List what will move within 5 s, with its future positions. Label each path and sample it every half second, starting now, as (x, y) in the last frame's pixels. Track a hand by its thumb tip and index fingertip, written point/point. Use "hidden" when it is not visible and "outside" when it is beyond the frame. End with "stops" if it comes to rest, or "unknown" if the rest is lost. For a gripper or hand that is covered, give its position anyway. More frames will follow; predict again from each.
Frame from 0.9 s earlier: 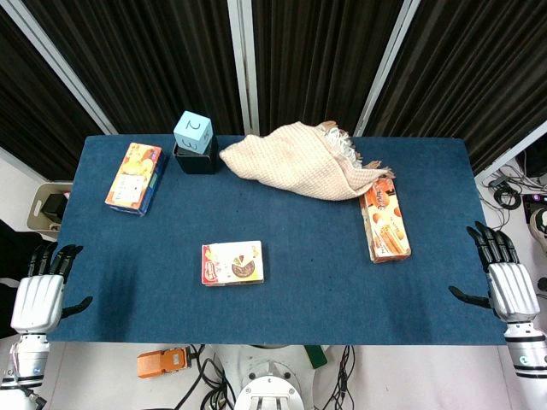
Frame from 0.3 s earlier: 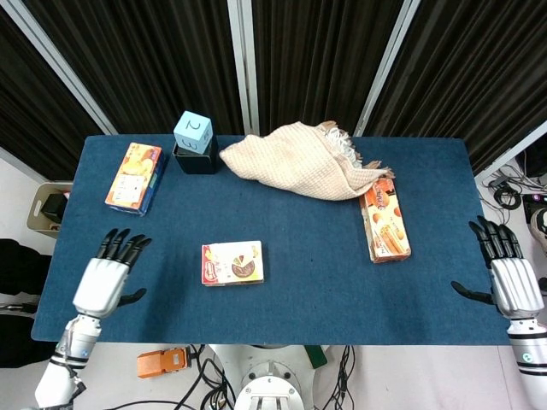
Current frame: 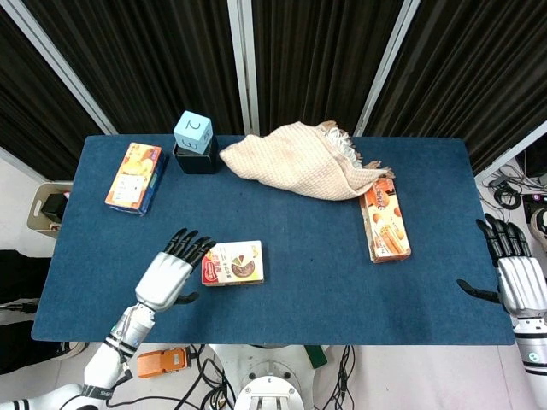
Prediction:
red and yellow biscuit box: (232, 263) (232, 263) (232, 263) (235, 260) (248, 246) (261, 237) (255, 232) (245, 228) (234, 225) (227, 224) (225, 223)
left robot hand: (198, 295)/(215, 242) (236, 298)/(255, 241) (239, 286)/(251, 231) (242, 282)/(251, 231) (254, 268)/(258, 221) (267, 258)/(263, 207) (261, 253)/(254, 205) (248, 248)/(241, 200) (231, 248)/(231, 194) (217, 245)/(223, 186) (213, 237)/(223, 179)

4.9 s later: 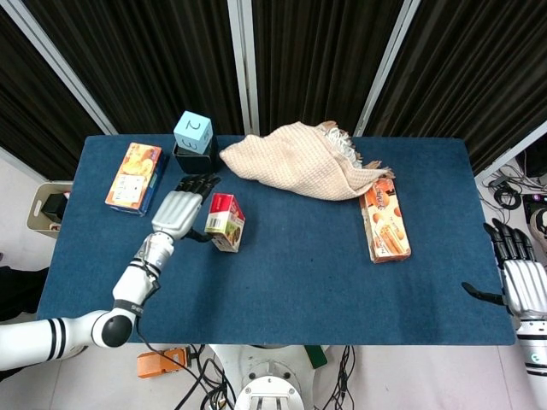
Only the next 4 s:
left robot hand: (211, 237)/(220, 179) (220, 240)/(232, 182) (223, 240)/(235, 188) (222, 233)/(226, 192) (224, 229)/(223, 192) (225, 235)/(223, 200) (219, 239)/(217, 200) (203, 238)/(201, 188) (190, 237)/(187, 179)

